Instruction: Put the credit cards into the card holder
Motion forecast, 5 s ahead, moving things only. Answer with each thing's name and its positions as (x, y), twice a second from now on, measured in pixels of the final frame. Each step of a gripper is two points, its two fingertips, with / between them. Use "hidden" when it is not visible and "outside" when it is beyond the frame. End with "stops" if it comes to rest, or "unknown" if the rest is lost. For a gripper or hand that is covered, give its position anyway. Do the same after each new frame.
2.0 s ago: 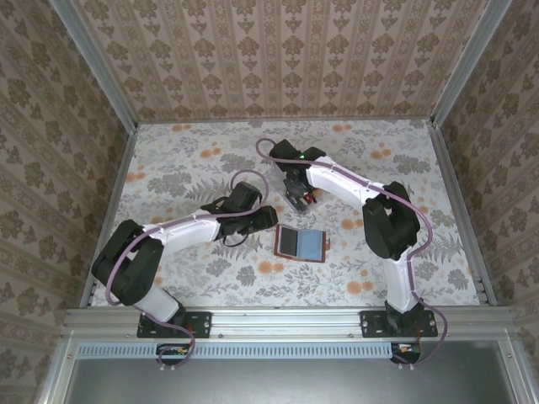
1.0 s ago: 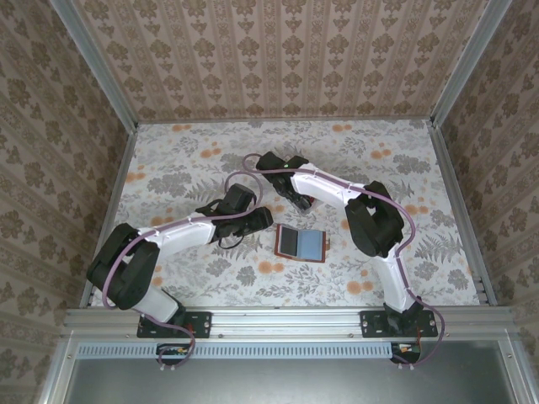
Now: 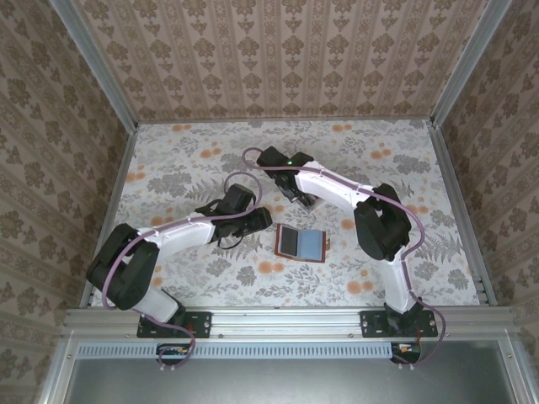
red credit card: hidden (304, 185) (308, 187) (300, 189) (295, 187) (295, 199) (295, 214) (294, 225) (292, 232) (289, 239) (290, 241)
robot's left gripper: (251, 226)/(267, 220) (252, 220)/(268, 214) (266, 200)/(278, 191) (280, 193)/(287, 185) (288, 188)/(291, 183) (288, 184)/(288, 184) (288, 206)/(288, 206) (292, 226)/(292, 226) (289, 231)/(289, 231) (287, 236)/(287, 236) (288, 237)/(288, 237)
robot's right gripper: (305, 184)/(305, 183) (309, 182)/(310, 181) (321, 186)/(321, 186) (305, 188)/(306, 189) (302, 186)/(302, 186) (303, 189)/(304, 189) (309, 215)/(313, 217) (314, 239)/(319, 240) (323, 244)/(329, 246) stops

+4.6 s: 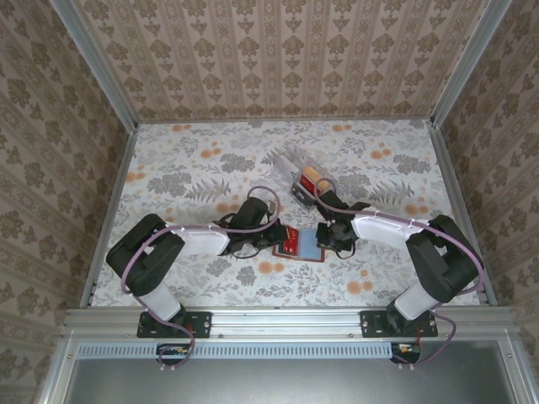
red credit card: (289, 241) (290, 241) (291, 241) (292, 241) (294, 241) (296, 241) (294, 242) (289, 242) (287, 241) (286, 237) (283, 224)
robot's left gripper: (287, 236)/(287, 236) (287, 237)/(287, 237) (289, 235)/(289, 235) (289, 238)/(289, 238) (291, 237)/(291, 237) (293, 238)/(293, 238) (293, 241)/(296, 239) (285, 244)/(291, 243) (288, 241)/(290, 241) (289, 241)/(290, 241) (282, 226)/(283, 226)
robot's right gripper: (322, 245)/(328, 246) (322, 245)/(327, 247) (322, 245)/(328, 247) (322, 245)/(327, 247) (322, 245)/(327, 247) (322, 245)/(327, 247) (322, 245)/(327, 247) (320, 244)/(325, 245) (318, 243)/(323, 244) (317, 243)/(323, 244) (316, 233)/(330, 237)

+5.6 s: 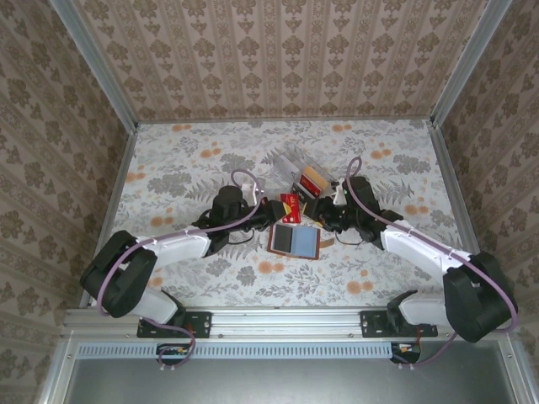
red credit card: (290, 208) (291, 204) (292, 204) (292, 205) (292, 205) (292, 209) (289, 231) (285, 239) (287, 240) (290, 240) (292, 239)
robot's left gripper: (289, 210)/(290, 210) (290, 206)/(290, 206) (290, 207)/(291, 206) (291, 208)/(293, 206) (284, 206)/(286, 203) (284, 206)/(284, 206) (283, 230)/(283, 230) (281, 236)/(281, 236) (284, 237)/(284, 237) stops
robot's right gripper: (302, 211)/(309, 216) (303, 205)/(308, 210) (301, 204)/(306, 209) (299, 204)/(300, 204) (300, 204)/(300, 204) (300, 204)/(301, 205) (308, 231)/(314, 234) (318, 241)/(324, 243) stops

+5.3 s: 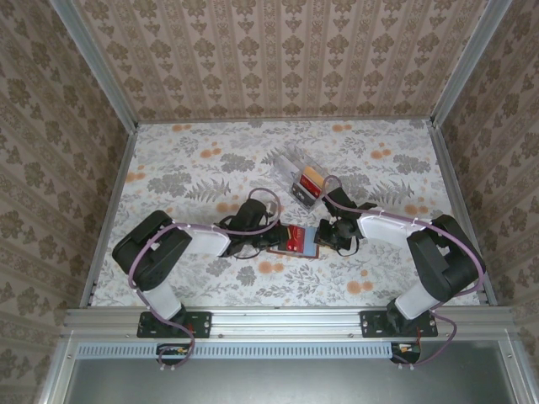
gold credit card: (312, 178) (312, 178) (312, 178) (312, 178) (312, 178) (312, 178) (313, 178) (313, 178) (314, 178) (311, 182) (306, 188)
robot's left gripper: (289, 236)/(289, 236) (291, 241)/(295, 240) (292, 242)/(298, 242) (294, 242)/(301, 242) (291, 241)/(301, 241) (281, 242)/(293, 242) (279, 235)/(293, 235) (261, 217)/(277, 214) (254, 213)/(270, 209) stops
robot's right gripper: (318, 243)/(323, 245) (317, 242)/(322, 244) (317, 242)/(322, 244) (317, 242)/(322, 244) (317, 242)/(322, 244) (316, 242)/(322, 244) (314, 234)/(323, 237) (309, 194)/(321, 195) (316, 171)/(332, 169) (311, 172)/(327, 175) (303, 185)/(318, 188)

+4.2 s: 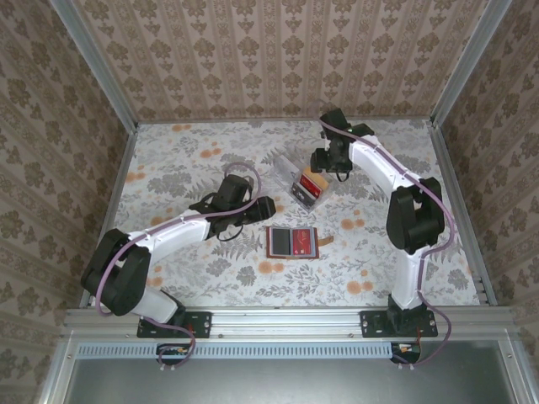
gold credit card: (314, 178) (309, 184) (304, 190) (306, 191) (309, 190) (313, 189) (314, 188) (315, 187) (315, 186) (315, 185) (312, 181)
robot's right gripper: (317, 169)/(334, 169) (307, 181)/(321, 184) (307, 184)/(323, 183) (305, 186)/(321, 182) (307, 186)/(323, 181) (312, 184)/(324, 179) (314, 182)/(325, 178) (315, 180)/(324, 176) (316, 179)/(322, 177) (315, 179)/(316, 179) (315, 179)/(316, 179)

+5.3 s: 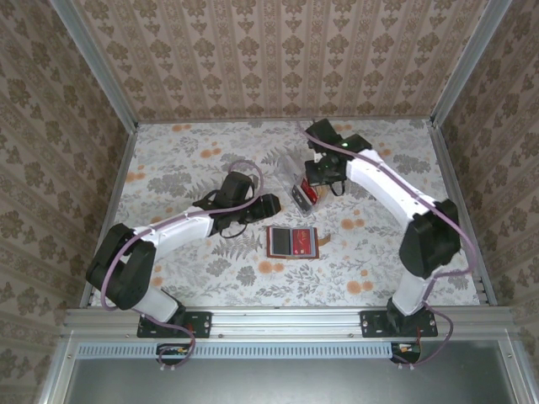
red credit card: (302, 242) (302, 242) (302, 242) (302, 242) (302, 242) (301, 242) (301, 242) (299, 242) (296, 240) (293, 237) (282, 241)
gold credit card: (310, 178) (296, 184) (286, 185) (287, 183) (306, 202) (315, 230) (317, 235) (317, 235) (309, 233) (300, 229) (296, 234)
robot's left gripper: (261, 212)/(277, 206) (270, 195)/(282, 187) (279, 186)/(284, 181) (279, 184)/(283, 181) (267, 203)/(278, 196) (262, 232)/(275, 228) (265, 237)/(273, 235) (267, 240)/(273, 238) (268, 240)/(274, 238) (268, 237)/(274, 236) (261, 233)/(273, 230)
robot's right gripper: (317, 178)/(318, 178) (300, 185)/(301, 185) (291, 184)/(291, 184) (288, 183)/(290, 184) (307, 202)/(307, 202) (317, 235)/(317, 235) (318, 232)/(319, 232) (318, 234)/(318, 234) (313, 226)/(313, 226) (302, 227)/(302, 228) (297, 232)/(298, 232)

